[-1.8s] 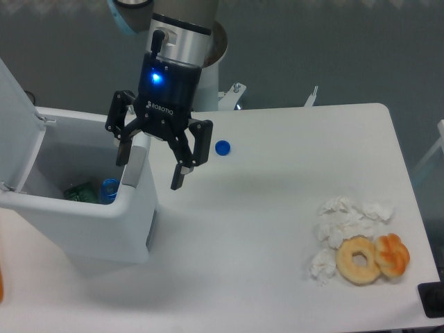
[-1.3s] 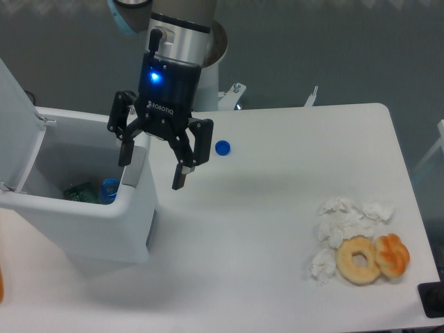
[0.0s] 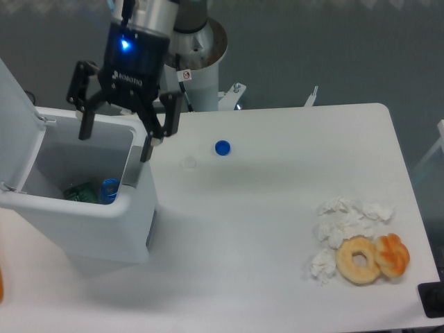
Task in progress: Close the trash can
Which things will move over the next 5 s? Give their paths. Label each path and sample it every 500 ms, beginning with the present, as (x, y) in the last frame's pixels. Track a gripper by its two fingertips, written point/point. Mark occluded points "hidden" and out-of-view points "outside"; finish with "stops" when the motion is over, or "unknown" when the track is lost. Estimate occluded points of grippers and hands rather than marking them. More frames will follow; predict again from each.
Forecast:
white trash can lid: (6, 125) (6, 125) (6, 125) (6, 125) (6, 125) (6, 125) (6, 125) (7, 124) (18, 128) (31, 137) (44, 145)
gripper: (143, 163)/(88, 143) (113, 122)/(47, 102) (30, 91)/outside outside outside outside outside outside outside (29, 139)/outside (63, 149)/(11, 119)

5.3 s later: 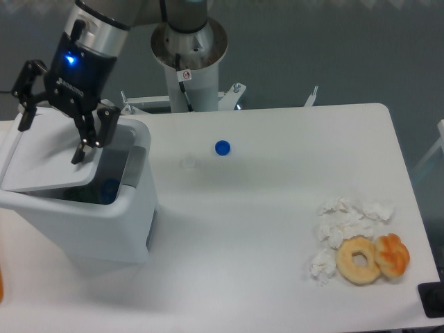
white trash can lid: (53, 151) (59, 154) (63, 156) (64, 157) stops
gripper: (74, 160)/(24, 131) (85, 173)/(39, 143) (94, 170)/(47, 142) (97, 169)/(46, 144) (103, 170)/(52, 146) (104, 172)/(54, 148) (104, 172)/(54, 148) (105, 172)/(55, 149) (105, 172)/(55, 149) (105, 172)/(55, 149) (102, 170)/(52, 146)

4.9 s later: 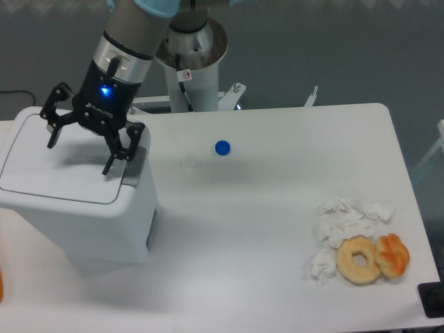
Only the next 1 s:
gripper: (103, 171)/(53, 147) (109, 169)/(57, 145) (203, 168)/(147, 150)

